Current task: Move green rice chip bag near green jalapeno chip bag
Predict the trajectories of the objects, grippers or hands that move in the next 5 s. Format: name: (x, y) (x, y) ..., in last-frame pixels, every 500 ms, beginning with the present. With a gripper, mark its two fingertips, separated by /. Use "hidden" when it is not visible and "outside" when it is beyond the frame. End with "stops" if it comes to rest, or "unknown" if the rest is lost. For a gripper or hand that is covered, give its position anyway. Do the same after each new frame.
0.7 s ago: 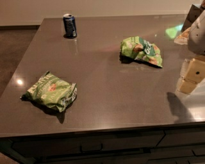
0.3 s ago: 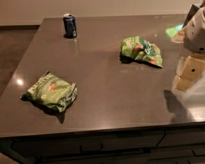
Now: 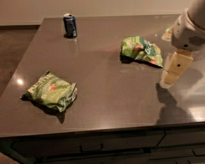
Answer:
green rice chip bag: (142, 52) (142, 52) (142, 52) (142, 52) (141, 52) (139, 53) (133, 55) (121, 58) (112, 64) (105, 69) (102, 71)
robot gripper: (165, 86)/(163, 38) (151, 78)/(150, 40) (142, 70)/(140, 42) (137, 66)/(137, 43) (134, 62)/(135, 45) (132, 59)/(133, 47) (128, 57)/(129, 49) (118, 59)/(119, 51) (110, 65)/(110, 57) (103, 70)/(103, 61) (100, 72)/(100, 63)

